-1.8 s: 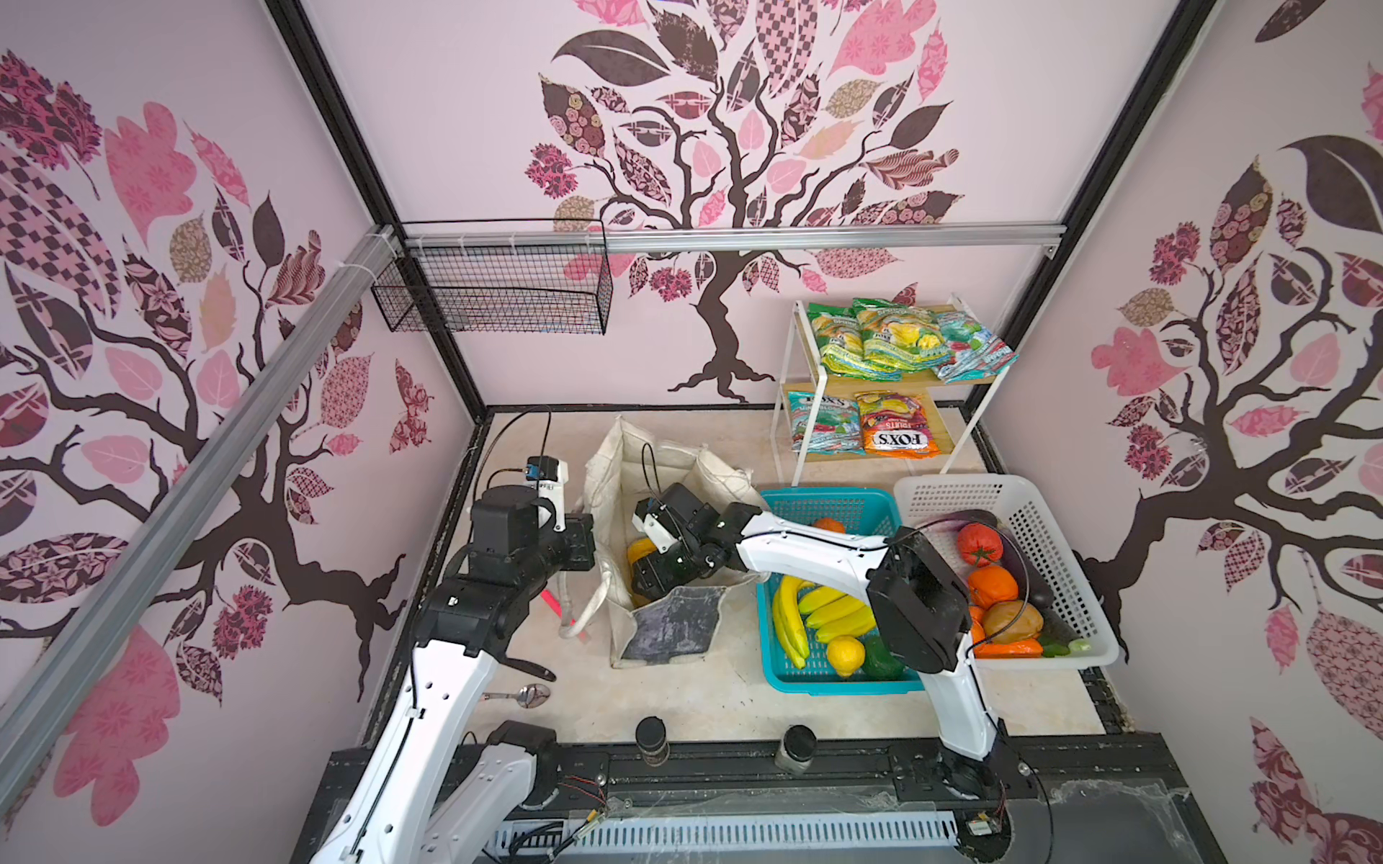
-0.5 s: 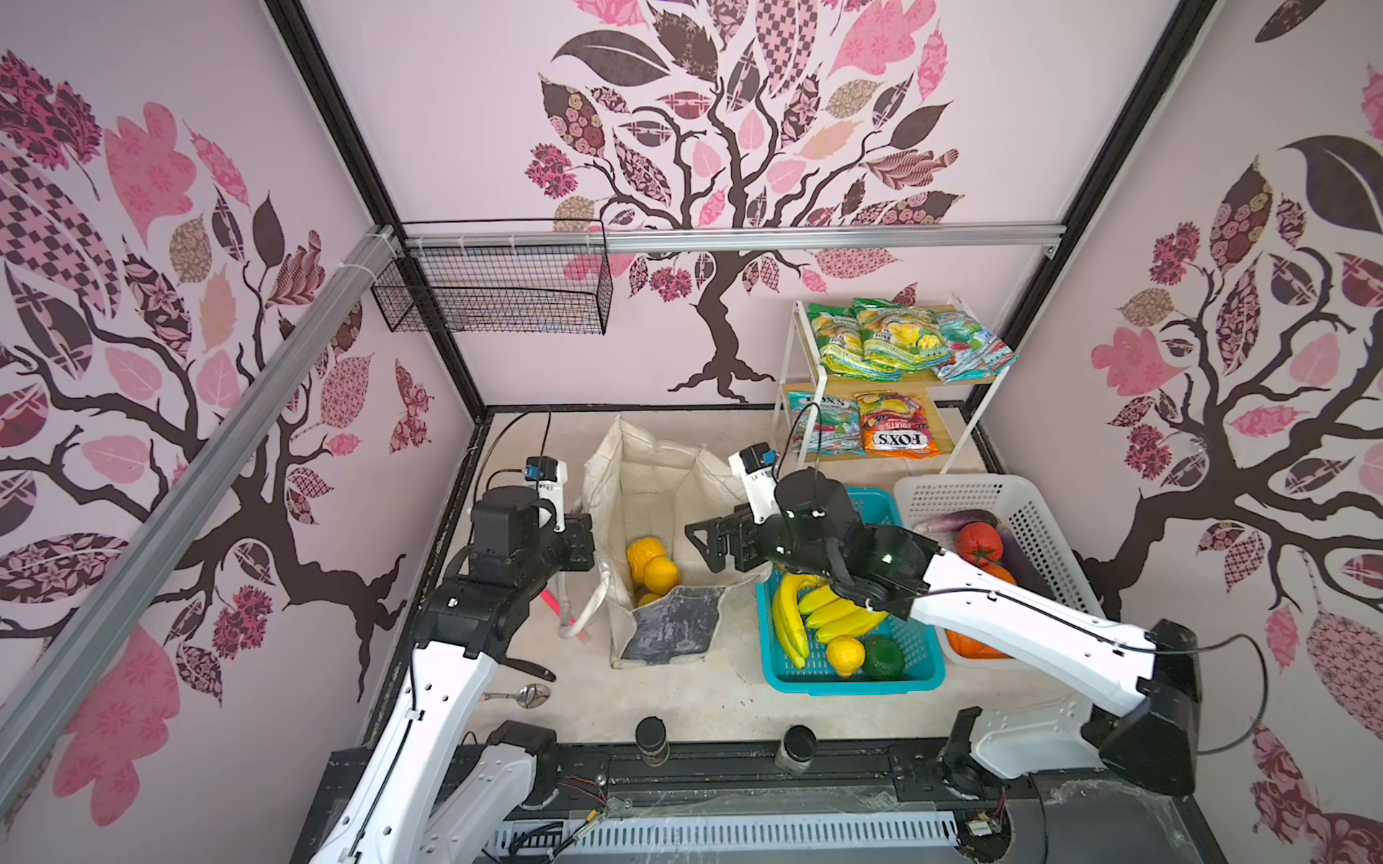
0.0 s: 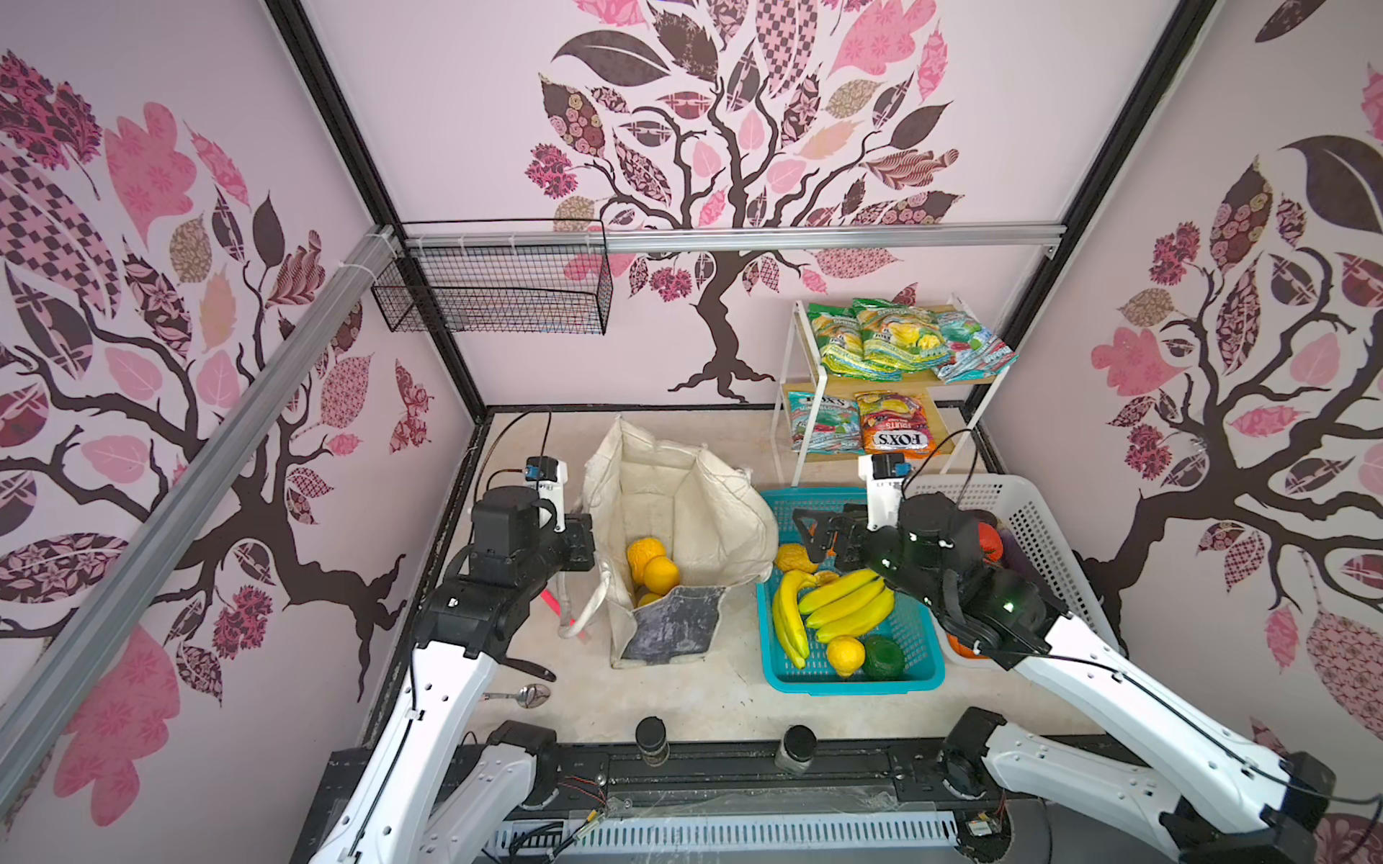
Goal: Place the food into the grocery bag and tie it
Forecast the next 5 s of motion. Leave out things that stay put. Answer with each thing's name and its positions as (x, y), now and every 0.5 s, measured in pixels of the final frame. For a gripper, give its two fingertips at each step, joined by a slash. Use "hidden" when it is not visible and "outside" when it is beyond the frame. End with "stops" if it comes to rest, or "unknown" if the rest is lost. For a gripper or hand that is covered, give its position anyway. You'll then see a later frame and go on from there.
bunch of three bananas: (847, 605) (847, 605) (847, 605) (847, 605) (847, 605) (846, 602) (844, 597) (842, 583) (841, 555) (819, 517) (746, 513)
robot's right gripper: (792, 514)/(840, 509) (820, 542)/(869, 541) (858, 539)/(904, 546) (861, 547)/(897, 552) (862, 562)/(890, 566) (867, 564)/(886, 566) (870, 567)/(883, 568) (874, 556)/(886, 556) (884, 530)/(893, 530) (872, 492)/(879, 491) (788, 469)/(795, 467)

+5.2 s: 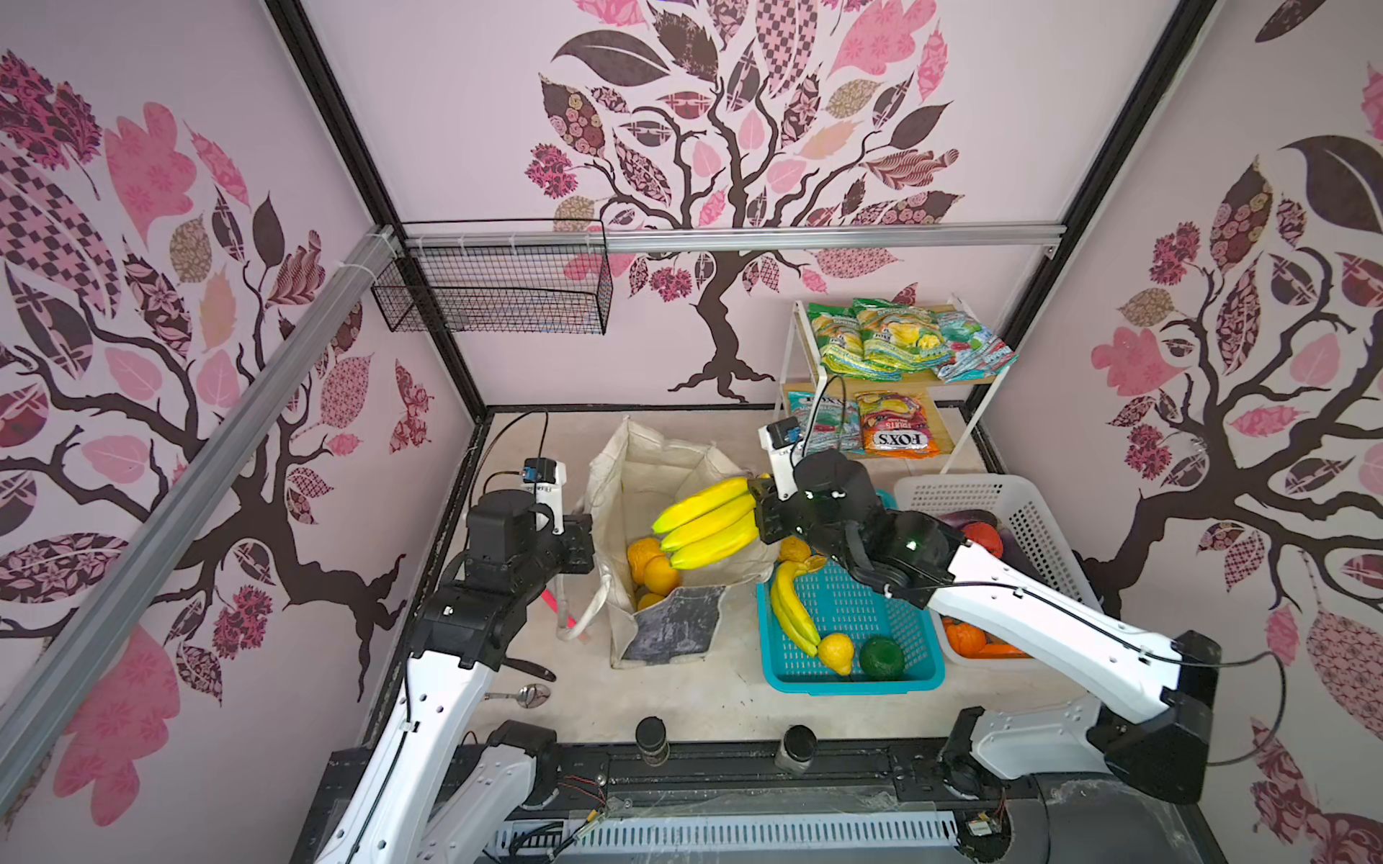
bunch of three bananas: (707, 523) (690, 543) (674, 564) (667, 576) (667, 578) (670, 576) (670, 575) (672, 572) (672, 572) (671, 562) (673, 555)
yellow-orange fruit: (646, 555) (646, 555) (646, 555) (645, 551) (644, 543) (643, 538) (642, 538) (642, 538) (642, 538) (653, 530) (668, 524)
robot's right gripper: (749, 483)/(756, 480) (690, 519)/(696, 516) (687, 539)/(693, 536) (686, 562)/(691, 558) (677, 556)/(684, 551) (671, 548)/(696, 534) (664, 540)/(712, 517) (720, 509)/(772, 497) (755, 524)/(772, 523) (752, 469)/(754, 469) (758, 479)/(760, 479)

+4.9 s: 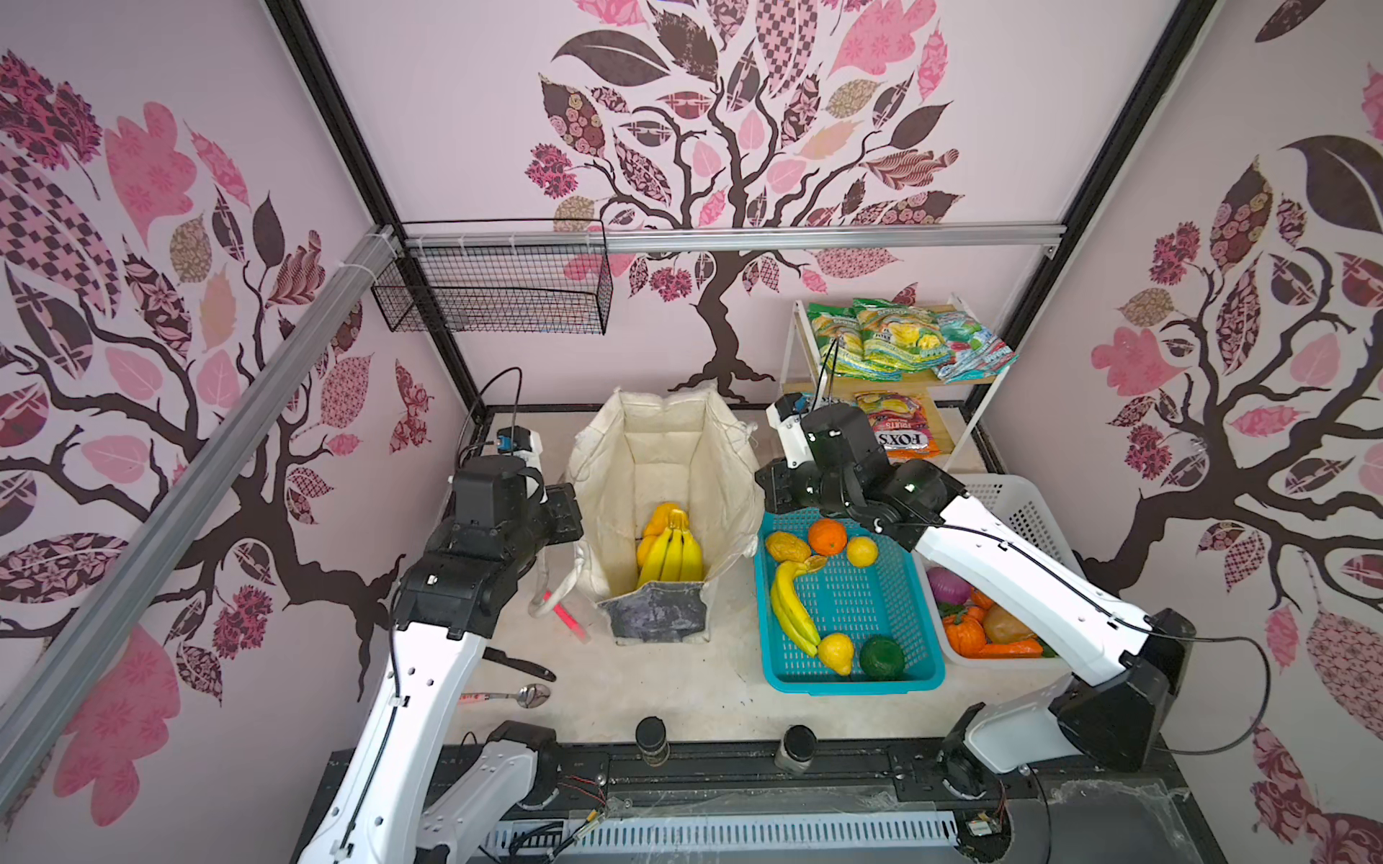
robot's right gripper: (758, 475)/(759, 474) (759, 496)/(761, 496) (753, 488)/(754, 488) (733, 490)/(775, 479) (848, 344)/(904, 350) (929, 291)/(983, 311) (928, 308)/(960, 321) (919, 326)/(947, 337) (919, 334)/(940, 343) (922, 335)/(931, 339) (922, 329)/(923, 330)

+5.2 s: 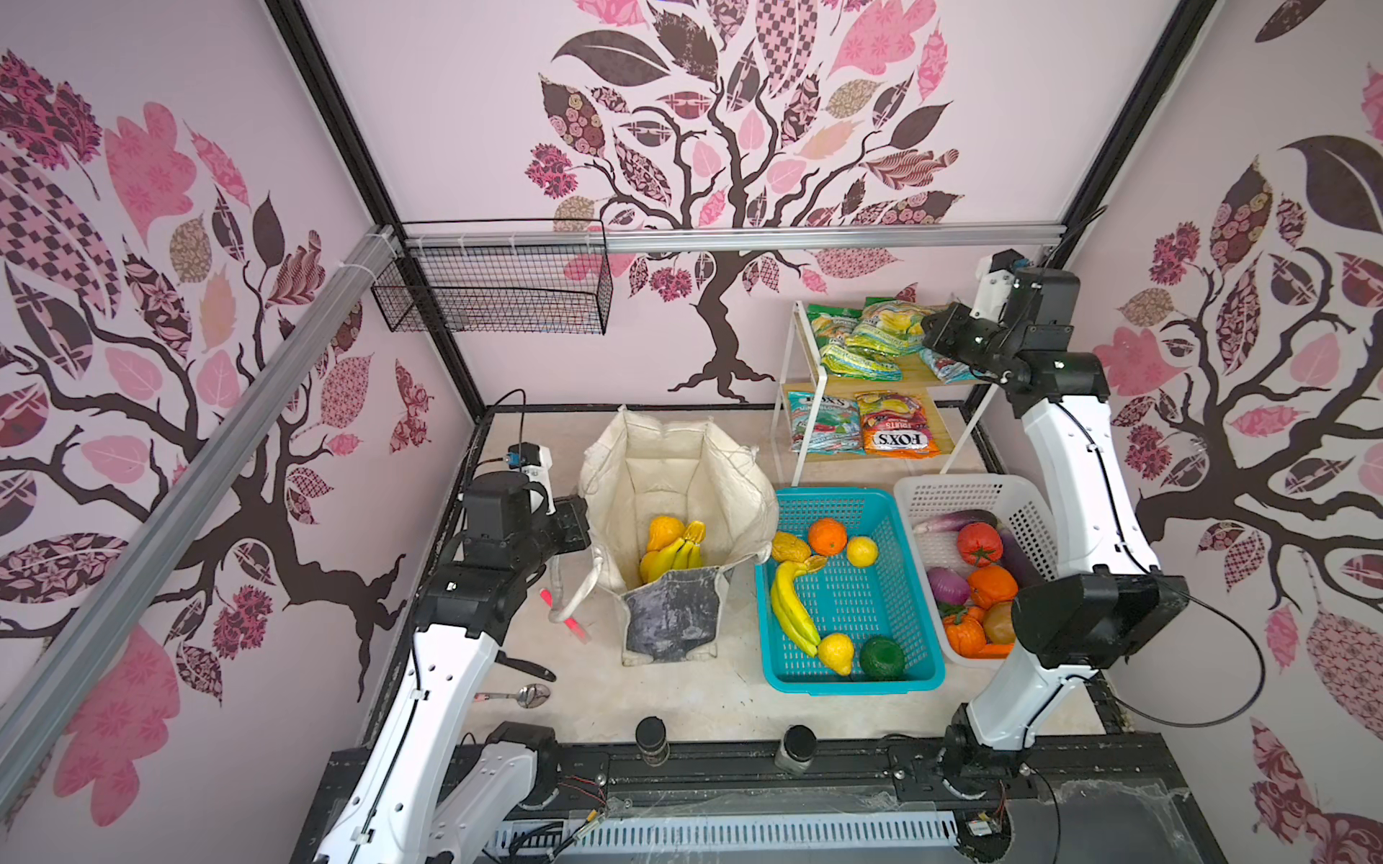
yellow-green snack packet: (890, 328) (908, 322) (892, 324) (791, 377) (699, 491) (670, 534) (654, 537) stops
robot's right gripper: (923, 320)/(924, 320) (938, 286)/(939, 287) (930, 284)/(931, 285) (798, 339)/(799, 339) (700, 470)/(701, 470) (669, 511)/(670, 511) (654, 513)/(655, 513) (668, 517)/(677, 514) (660, 519)/(707, 503) (703, 452)/(754, 433) (855, 369)/(903, 380)

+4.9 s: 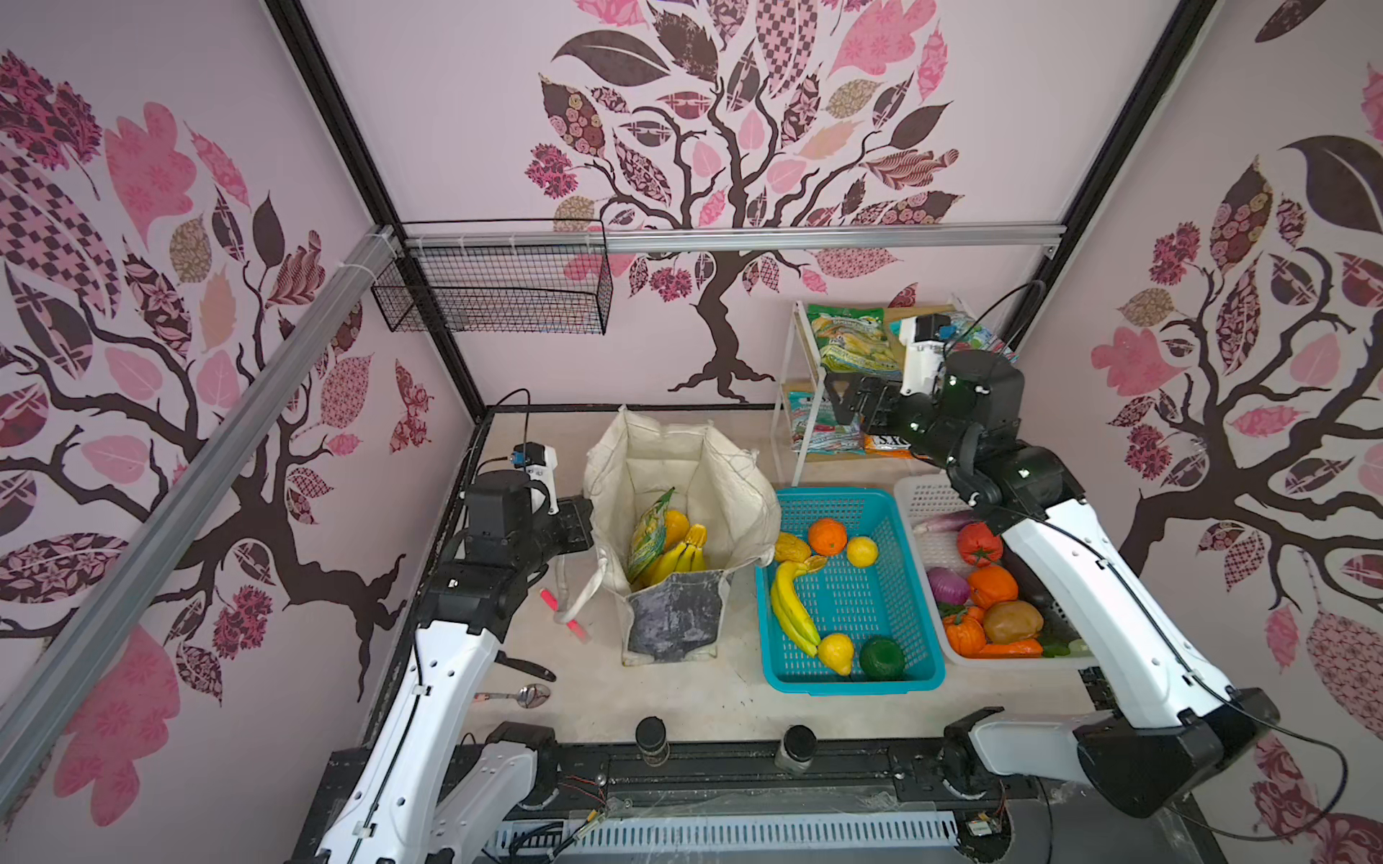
green snack packet: (851, 341) (851, 341) (851, 341) (851, 341) (855, 341) (856, 342) (856, 345) (841, 363) (766, 421) (681, 499) (659, 537)
robot's right gripper: (827, 378)/(878, 383) (874, 350)/(917, 369) (867, 355)/(907, 373) (873, 363)/(892, 372) (879, 367)/(880, 368) (883, 345)/(884, 345) (881, 320)/(882, 320) (884, 317)/(885, 317) (790, 384)/(791, 384) (685, 464)/(685, 464) (634, 509)/(635, 509)

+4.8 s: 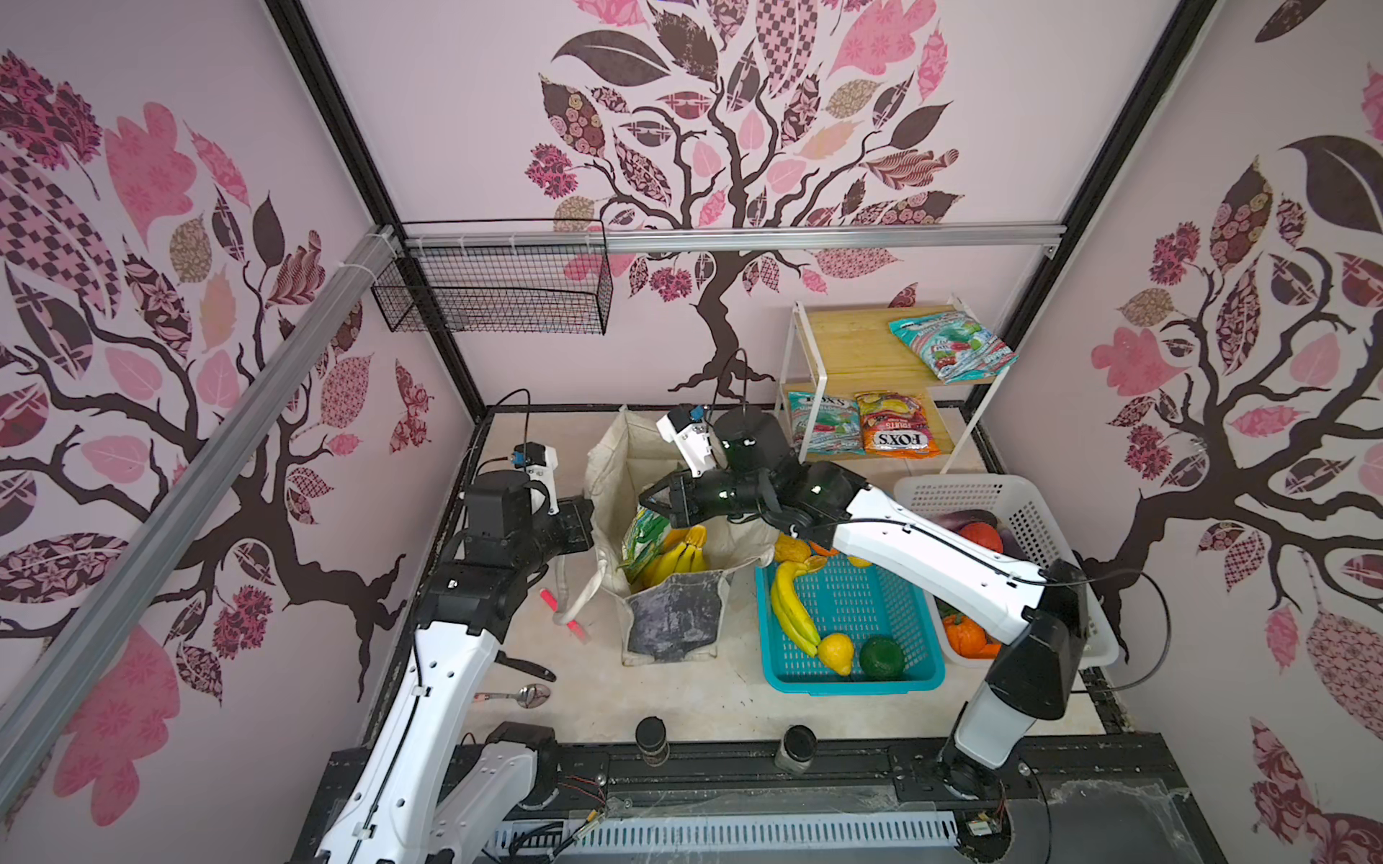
green snack packet: (648, 534) (675, 543) (697, 550) stops
robot's right gripper: (640, 499)/(641, 499) (656, 548)/(657, 548) (669, 547)/(691, 541) (693, 509)/(742, 496) (816, 392)/(870, 391) (920, 335)/(978, 356) (993, 330)/(1044, 357) (996, 340)/(1027, 362) (995, 341)/(1015, 356) (999, 347)/(1004, 351) (991, 346)/(991, 347)

